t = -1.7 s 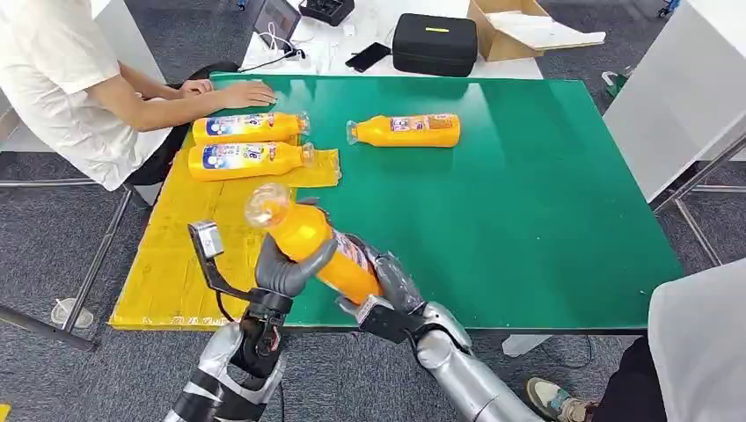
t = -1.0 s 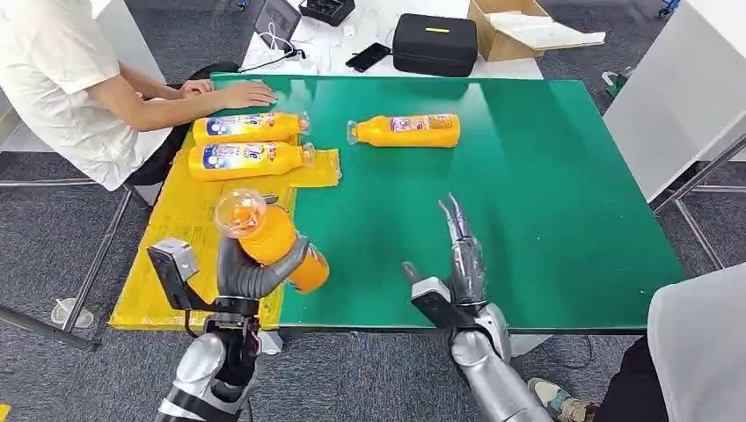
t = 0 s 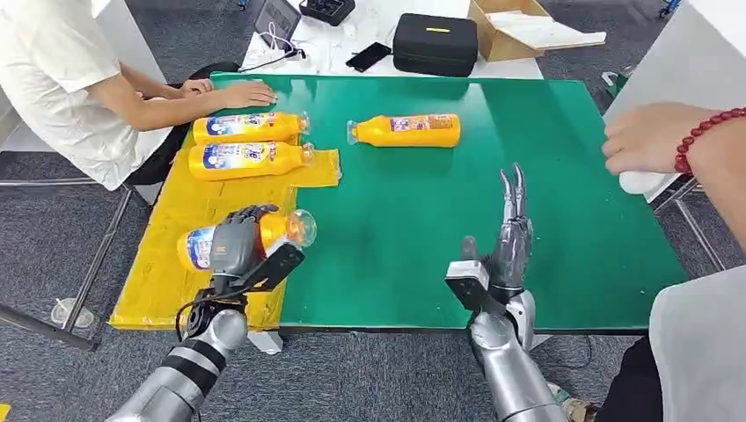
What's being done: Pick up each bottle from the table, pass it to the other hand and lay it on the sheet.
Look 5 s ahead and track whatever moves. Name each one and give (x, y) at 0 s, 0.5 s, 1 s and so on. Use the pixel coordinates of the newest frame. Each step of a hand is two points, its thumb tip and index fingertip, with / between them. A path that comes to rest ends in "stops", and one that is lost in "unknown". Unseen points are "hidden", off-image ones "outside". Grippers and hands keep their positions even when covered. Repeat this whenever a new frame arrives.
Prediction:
orange juice bottle: (242, 242) (242, 245) (247, 247) (248, 248) (252, 249) (252, 249) (252, 249) (252, 249) (252, 249) (238, 245) (231, 194)
orange juice bottle: (406, 131) (406, 131) (406, 131) (406, 131) (406, 131) (406, 131) (423, 176) (424, 228) (424, 239) stops
left robot hand: (268, 255)/(275, 209) (267, 260)/(284, 215) (275, 259)/(291, 220) (282, 259)/(295, 222) (307, 263)/(330, 224) (325, 270)/(352, 233) (339, 297)/(360, 235) (351, 269)/(311, 189) (328, 254)/(274, 195) (335, 258)/(280, 197) (342, 256)/(287, 198)
right robot hand: (469, 238)/(502, 171) (454, 237)/(483, 170) (449, 239)/(473, 174) (450, 239)/(476, 174) (450, 240)/(474, 176) (452, 242)/(477, 178) (455, 245)/(481, 182) (429, 267)/(460, 203) (460, 269)/(477, 210) (455, 268)/(458, 210) (441, 272)/(446, 212)
human hand (seated person's right hand) on the left: (258, 83)/(275, 93) (258, 83)/(275, 94) (258, 83)/(275, 94) (260, 84)/(277, 94) (261, 84)/(279, 94) (325, 92)/(350, 105) (372, 164)/(371, 189) (369, 215)/(366, 241) (367, 217)/(368, 238) (286, 233)/(305, 249) (269, 170)/(289, 189)
human hand with red bracelet on the right: (624, 131)/(608, 125) (628, 150)/(615, 143) (648, 161)/(636, 156) outside outside outside outside outside outside outside (732, 56)/(715, 36)

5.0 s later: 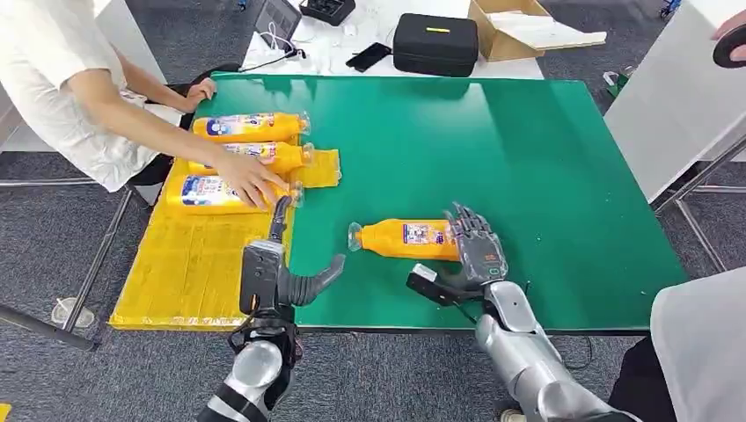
orange juice bottle: (421, 239) (421, 239) (421, 239) (421, 239) (421, 239) (424, 232) (422, 227) (415, 216) (406, 204) (393, 196) (367, 210)
left robot hand: (342, 256)/(287, 198) (348, 258)/(295, 199) (355, 259)/(303, 199) (362, 260)/(312, 199) (369, 259)/(321, 195) (373, 260)/(326, 197) (375, 260)/(327, 197) (376, 271)/(331, 212) (378, 285)/(335, 232) (377, 293)/(337, 245) (368, 277)/(330, 235)
right robot hand: (441, 272)/(446, 212) (441, 268)/(448, 210) (441, 264)/(451, 208) (442, 261)/(453, 207) (448, 259)/(457, 208) (451, 257)/(458, 214) (452, 256)/(458, 215) (443, 251)/(452, 207) (431, 245)/(445, 198) (417, 243)/(434, 194) (392, 258)/(409, 206)
human hand (seated person's right hand) on the left: (269, 170)/(289, 189) (263, 136)/(280, 151) (258, 101)/(270, 114) (253, 73)/(262, 84) stops
human hand with red bracelet on the right: (732, 56)/(715, 36) (722, 52)/(704, 34) (711, 48)/(693, 32) (700, 47)/(683, 32) (687, 61)/(674, 43) (681, 69)/(670, 51) (690, 48)/(684, 26) outside outside outside outside

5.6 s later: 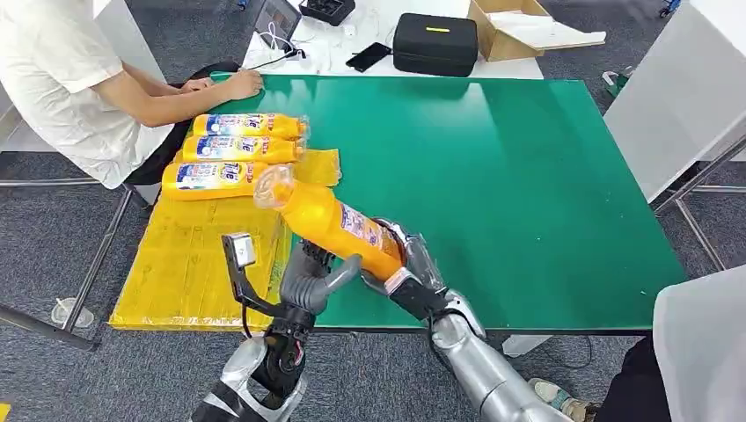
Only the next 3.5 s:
orange juice bottle: (335, 227) (322, 229) (314, 228) (300, 238) (262, 242) (242, 235) (241, 249) (253, 267)
left robot hand: (357, 259)/(323, 223) (353, 245)/(314, 195) (345, 238)/(308, 185) (331, 245)/(298, 203) (300, 249)/(262, 211) (270, 251)/(222, 217) (258, 261)/(243, 225) (260, 280)/(267, 239)
right robot hand: (362, 276)/(378, 220) (349, 282)/(363, 225) (341, 285)/(355, 227) (352, 298)/(365, 228) (401, 283)/(436, 222) (468, 257)/(516, 204) (443, 252)/(508, 198) (434, 248)/(500, 194)
human hand with red bracelet on the right: outside outside outside outside outside (678, 97)/(667, 85) (652, 134)/(642, 124) (653, 146)/(641, 138)

